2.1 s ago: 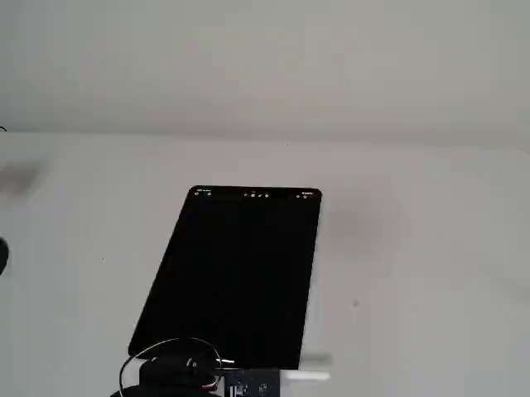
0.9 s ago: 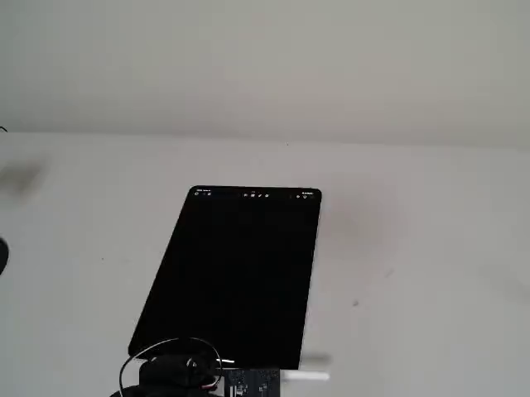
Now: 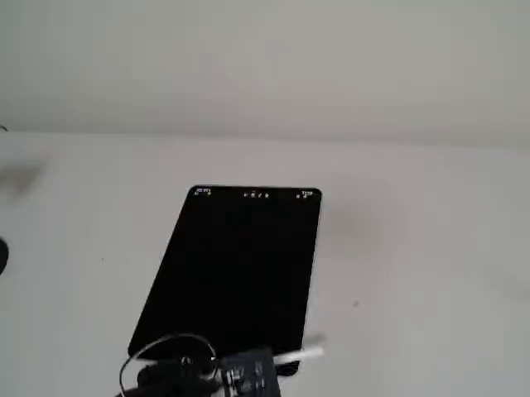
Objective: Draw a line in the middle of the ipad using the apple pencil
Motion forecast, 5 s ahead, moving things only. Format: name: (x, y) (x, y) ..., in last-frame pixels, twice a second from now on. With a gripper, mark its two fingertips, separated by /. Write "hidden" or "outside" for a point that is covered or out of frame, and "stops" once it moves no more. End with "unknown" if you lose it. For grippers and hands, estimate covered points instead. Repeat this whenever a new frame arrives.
white Apple Pencil: (259, 362) (236, 285) (211, 229) (216, 194) (236, 182) (246, 184) (246, 188) (245, 193) (242, 206) (238, 219) (236, 225)
black robot gripper: (205, 366)/(208, 379) (203, 311)/(213, 320) (197, 265)/(209, 269) (211, 231)/(224, 232) (232, 214)/(244, 215) (241, 214)/(253, 215) (241, 218)/(252, 219) (240, 222)/(252, 223) (237, 236)/(249, 237) (233, 250)/(245, 251) (231, 257)/(243, 258)

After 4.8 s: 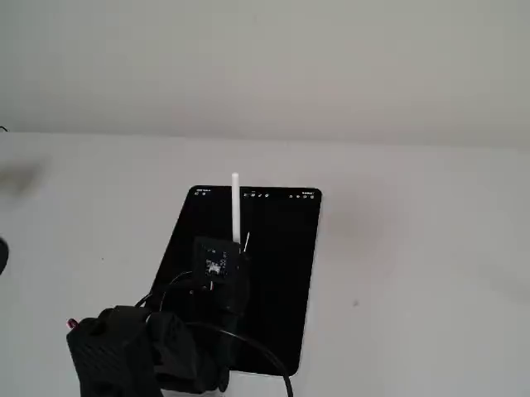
white Apple Pencil: (236, 227) (236, 222) (237, 216) (239, 229) (244, 268) (249, 307) (254, 343) (260, 373) stops
black robot gripper: (231, 259)/(243, 260) (230, 254)/(243, 255) (229, 249)/(242, 251) (224, 257)/(234, 260) (211, 282)/(218, 289) (199, 307)/(201, 318) (199, 337)/(199, 351) (206, 366)/(206, 379) stops

